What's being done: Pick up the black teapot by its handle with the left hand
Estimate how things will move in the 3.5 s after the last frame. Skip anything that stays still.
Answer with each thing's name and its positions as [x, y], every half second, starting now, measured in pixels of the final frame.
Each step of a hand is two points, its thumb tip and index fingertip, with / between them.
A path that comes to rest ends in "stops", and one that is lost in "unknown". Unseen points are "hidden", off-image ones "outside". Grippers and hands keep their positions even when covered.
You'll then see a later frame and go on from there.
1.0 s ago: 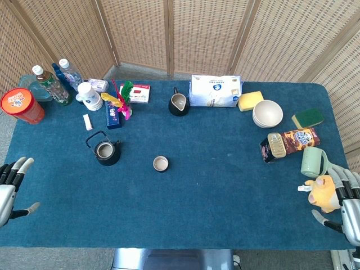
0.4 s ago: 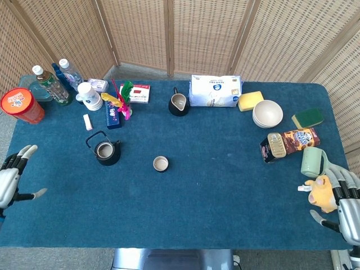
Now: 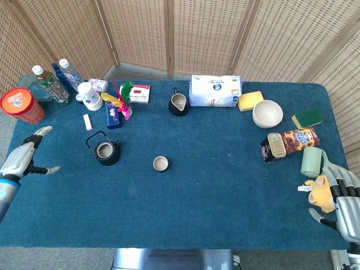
black teapot: [106, 151] [106, 151] [106, 151] [107, 154] [107, 155] [106, 147] [119, 153] [118, 156]
left robot hand: [60, 168]/[52, 128] [83, 155]/[78, 118] [105, 156]/[102, 124] [104, 151]/[106, 134] [97, 146]/[101, 141] [105, 140]/[107, 136] [116, 147]/[120, 138] [116, 151]/[121, 143]

